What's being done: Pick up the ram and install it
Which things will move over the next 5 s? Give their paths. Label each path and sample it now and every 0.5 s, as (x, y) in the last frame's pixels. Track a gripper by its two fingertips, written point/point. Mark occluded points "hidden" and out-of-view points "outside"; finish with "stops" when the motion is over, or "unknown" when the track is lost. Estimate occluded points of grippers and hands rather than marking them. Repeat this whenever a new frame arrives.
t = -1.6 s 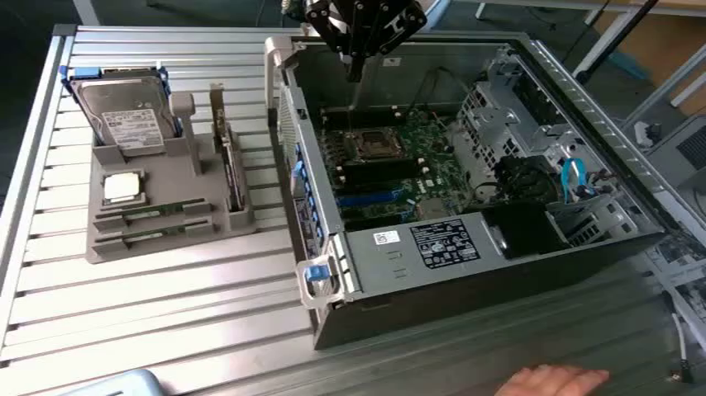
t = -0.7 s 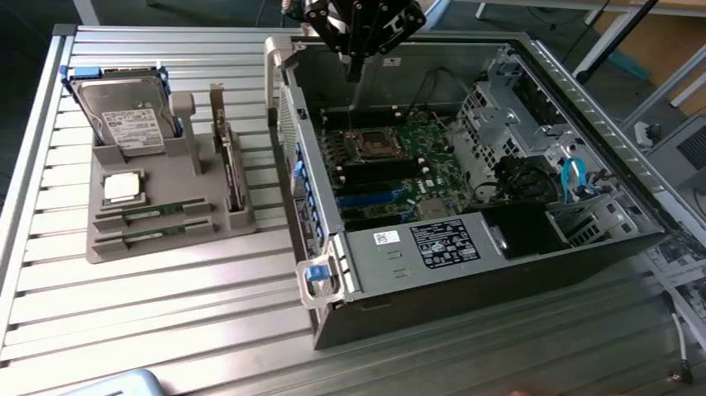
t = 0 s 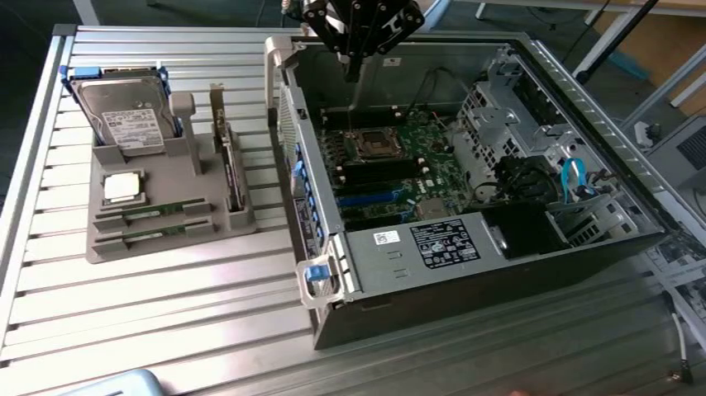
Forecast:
black robot gripper: (349, 81)/(355, 81) (347, 81)/(354, 81) (345, 81)/(351, 81) (342, 81)/(348, 81) (339, 82)/(345, 82) (334, 82)/(341, 82) (330, 82)/(337, 82) (327, 82)/(333, 82) (324, 82)/(331, 82) stops

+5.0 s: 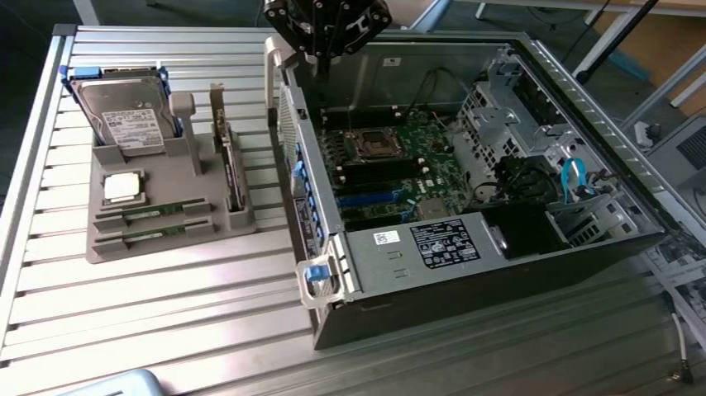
black robot gripper: (319, 82)/(325, 82) (315, 83)/(322, 83) (311, 83)/(318, 83) (308, 84)/(315, 84) (305, 84)/(312, 84) (303, 84)/(309, 84) (299, 84)/(306, 84) (296, 84)/(303, 84) (292, 84)/(299, 84) (288, 84)/(295, 84) (284, 85)/(291, 85)

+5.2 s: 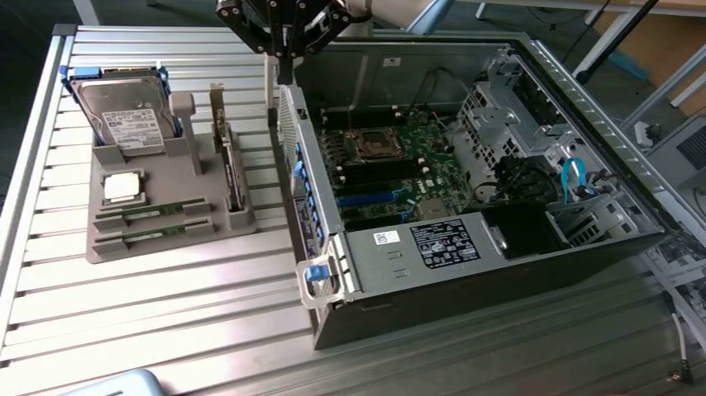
black robot gripper: (282, 85)/(289, 85) (276, 85)/(284, 85) (270, 85)/(278, 85) (266, 85)/(272, 85) (259, 85)/(266, 85) (252, 85)/(259, 85) (245, 85)/(252, 85) (238, 86)/(245, 86) (231, 86)/(239, 86) (224, 87)/(232, 87) (218, 87)/(225, 87)

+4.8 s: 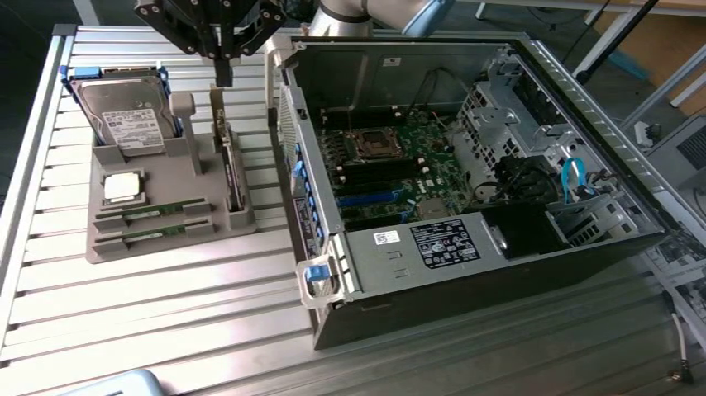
black robot gripper: (221, 87)/(228, 87) (213, 87)/(221, 87) (205, 87)/(213, 87) (198, 88)/(205, 88) (190, 88)/(198, 88) (182, 88)/(190, 88) (174, 88)/(182, 88) (164, 88)/(172, 88) (154, 89)/(162, 89) (146, 89)/(154, 89) (139, 89)/(147, 89)

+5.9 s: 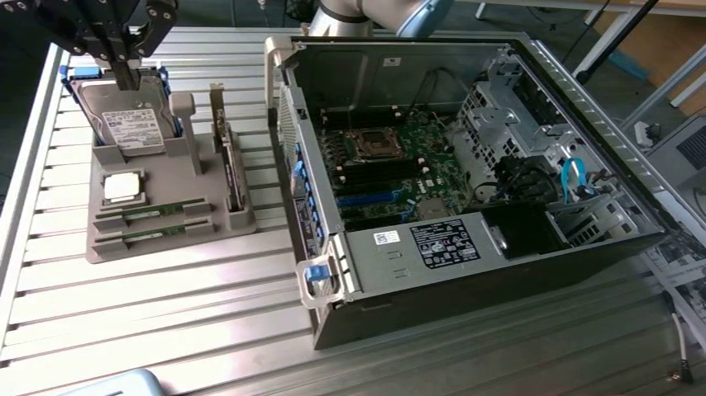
black robot gripper: (125, 90)/(134, 90) (117, 90)/(126, 90) (110, 90)/(118, 90) (103, 90)/(112, 90) (98, 91)/(107, 91) stops

